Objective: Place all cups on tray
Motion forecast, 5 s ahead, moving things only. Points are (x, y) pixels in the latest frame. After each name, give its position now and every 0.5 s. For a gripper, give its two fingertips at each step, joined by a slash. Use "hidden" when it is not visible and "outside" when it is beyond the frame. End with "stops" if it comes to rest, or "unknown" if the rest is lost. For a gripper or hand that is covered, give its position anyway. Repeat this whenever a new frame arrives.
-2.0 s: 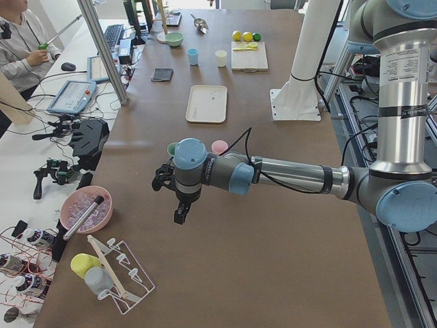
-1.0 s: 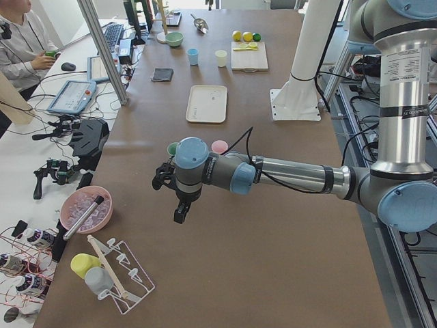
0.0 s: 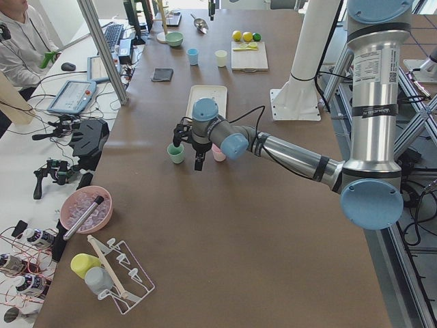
pink cup: (219, 150) (219, 150) (219, 150) (219, 150) (218, 140) (216, 128) (215, 117) (215, 114) (216, 112) (216, 109) hidden
robot's left gripper: (198, 169)/(202, 151) (212, 156)/(214, 140) (217, 161)/(218, 146) (218, 161)/(220, 148) (219, 157)/(219, 152) (218, 148)/(218, 148) (214, 120)/(214, 119) (217, 109)/(217, 109) (216, 109)/(216, 109) (213, 112)/(213, 107) (189, 125)/(193, 113)
robot's right gripper: (212, 22)/(211, 18) (217, 33)/(215, 28) (221, 42)/(219, 38) (218, 50)/(217, 45) (220, 55)/(219, 51) (220, 55)/(220, 54) (217, 57)/(217, 57) (214, 70)/(214, 70) (215, 78)/(215, 78) (213, 79)/(214, 75) (200, 56)/(202, 50)

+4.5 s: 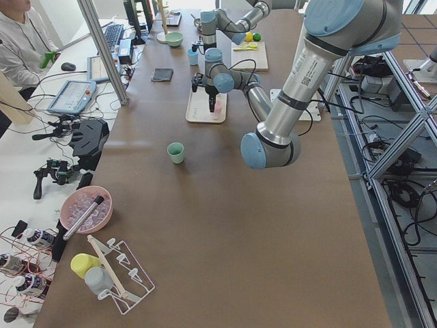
green cup: (176, 152) (176, 152) (176, 152) (176, 152) (176, 152) (177, 148) (181, 125) (187, 110) (195, 104) stops
blue cup: (193, 57) (193, 57) (193, 57) (193, 57) (194, 57) (194, 58) (194, 64) (193, 67) hidden hidden hidden
robot's left gripper: (212, 112)/(212, 107) (188, 126)/(192, 114) (172, 146)/(178, 133) (169, 154)/(176, 141) (168, 164)/(174, 152) (173, 157)/(175, 152) (175, 132)/(176, 131) (188, 110)/(188, 110) (193, 108)/(193, 108) (194, 110)/(195, 106) (187, 113)/(190, 100)
robot's right gripper: (212, 79)/(213, 74) (200, 55)/(201, 49) (195, 47)/(196, 40) (193, 48)/(194, 42) (196, 54)/(197, 48) (197, 54)/(197, 53) (194, 56)/(194, 56) (198, 72)/(198, 71) (203, 79)/(203, 79) (202, 81)/(202, 78) (194, 63)/(196, 57)

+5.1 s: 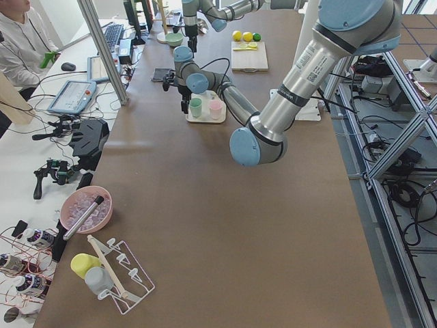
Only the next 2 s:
robot's left gripper: (185, 114)/(188, 101) (171, 143)/(179, 130) (165, 181)/(178, 166) (177, 194)/(189, 178) (181, 197)/(192, 180)
robot's right gripper: (193, 58)/(195, 52) (198, 31)/(198, 26) (209, 16)/(208, 10) (212, 13)/(211, 7) (212, 13)/(211, 6)

